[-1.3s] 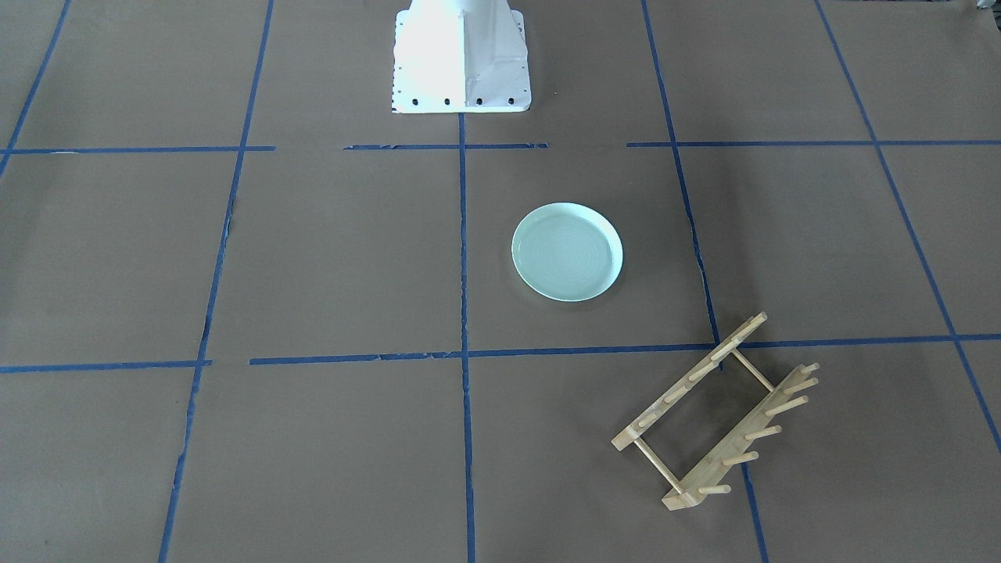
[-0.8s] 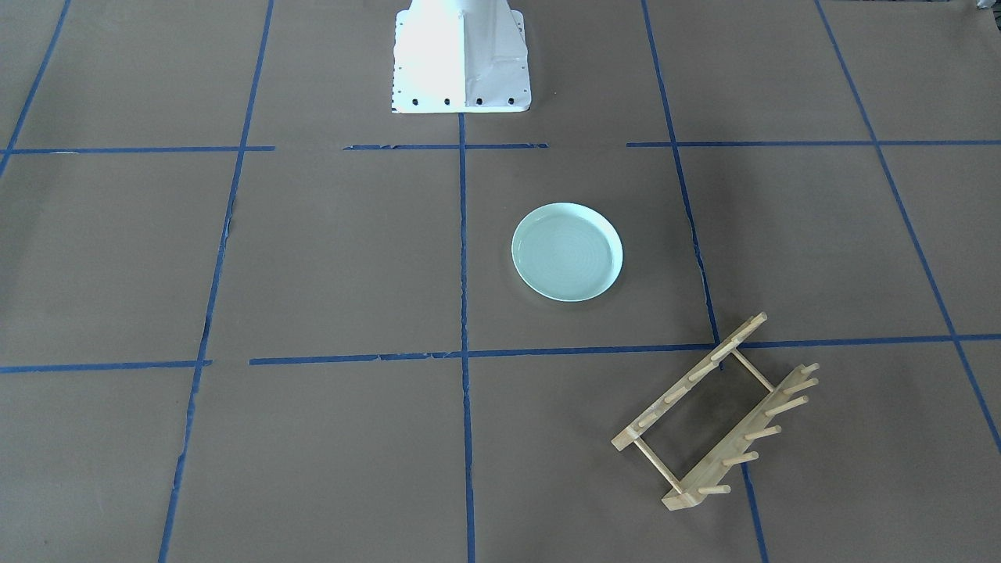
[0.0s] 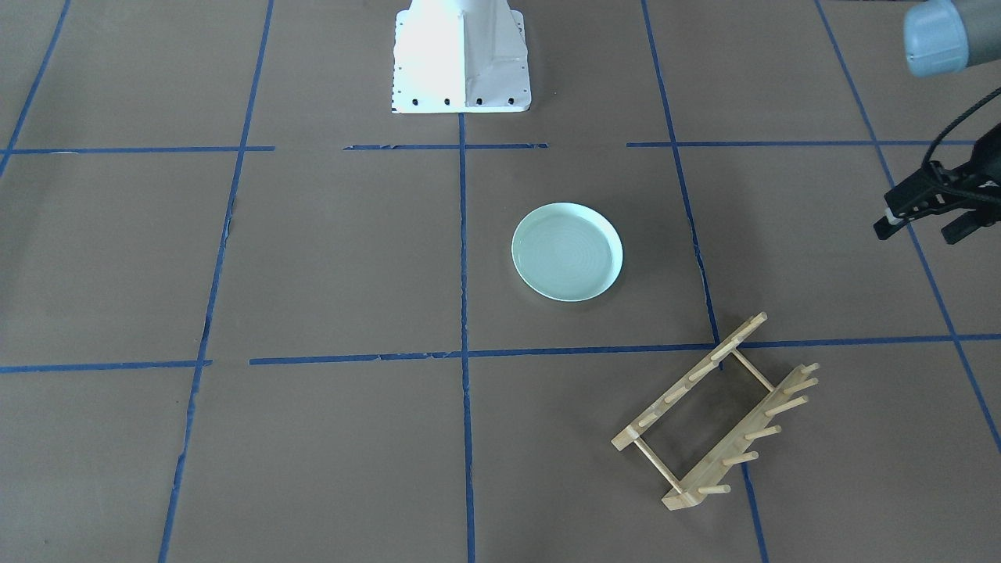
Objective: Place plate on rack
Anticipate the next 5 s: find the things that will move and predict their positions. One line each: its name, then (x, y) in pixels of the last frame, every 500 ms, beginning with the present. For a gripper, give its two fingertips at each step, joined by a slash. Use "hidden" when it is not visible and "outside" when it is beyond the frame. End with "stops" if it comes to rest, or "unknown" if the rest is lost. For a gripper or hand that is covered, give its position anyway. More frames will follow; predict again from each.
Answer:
light blue plate: (566, 252) (566, 252) (566, 252) (566, 252) (566, 252) (566, 252) (566, 252) (566, 252) (566, 252) (571, 245) (585, 225)
robot's left gripper: (947, 237)/(883, 233) (783, 232)/(717, 226) (683, 218)/(618, 212) (627, 217)/(565, 215) (575, 220)/(519, 224) (552, 232)/(500, 236) (547, 244)/(498, 247) (543, 248)/(501, 250) (535, 249)/(505, 251) (521, 249)/(516, 249) (535, 222)/(533, 222)

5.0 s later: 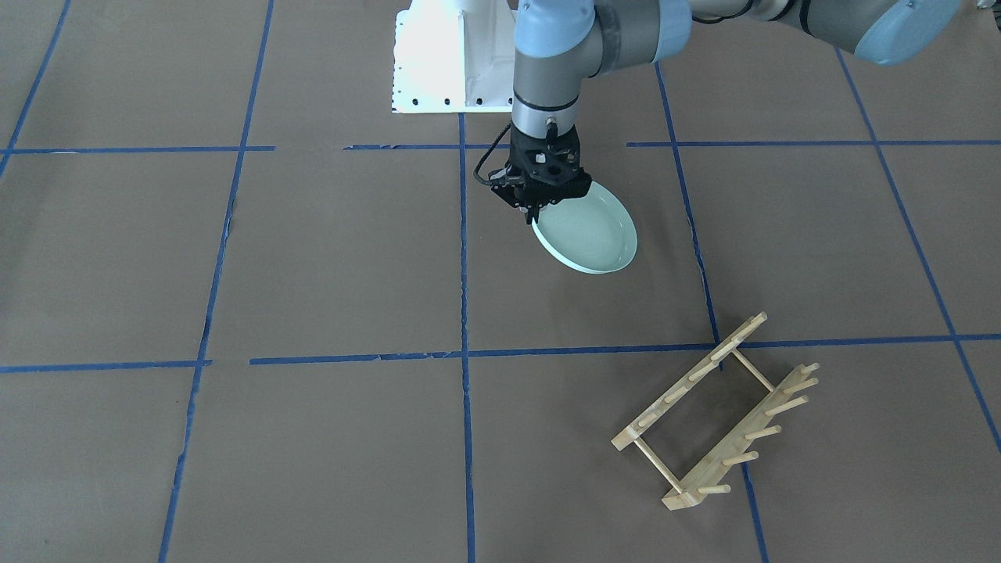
light blue plate: (583, 225) (660, 223) (736, 222) (782, 232) (757, 270) (735, 307) (735, 345) (735, 383) (736, 400) (736, 416) (733, 420)
robot's left gripper: (534, 222)/(532, 223) (618, 203)/(616, 203) (750, 192)/(748, 191) (783, 186)/(782, 185) (813, 221)/(813, 219) (761, 265)/(762, 263) (757, 328)/(758, 327) (758, 363)/(759, 363) (759, 385)/(760, 385) (759, 401)/(759, 400) (761, 410)/(761, 410)

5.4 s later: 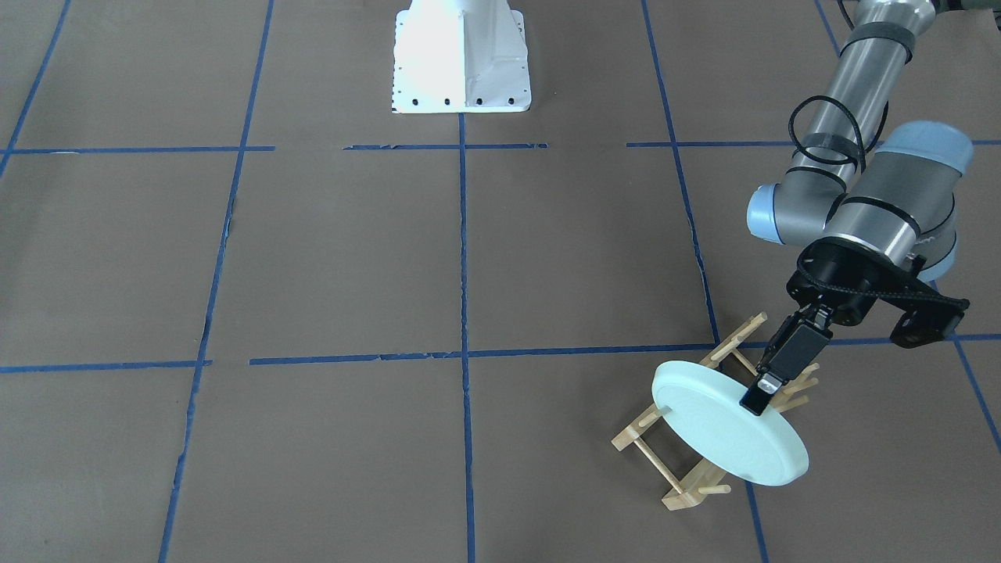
light blue plate: (730, 422) (714, 433) (704, 439) stops
robot's left gripper: (748, 411)/(748, 411) (740, 414)/(741, 414) (739, 408)/(741, 405) (759, 412)/(746, 405) (813, 366)/(785, 352) (858, 302)/(811, 286) (909, 284)/(845, 269) (982, 279)/(907, 266) outside/(999, 240) outside outside

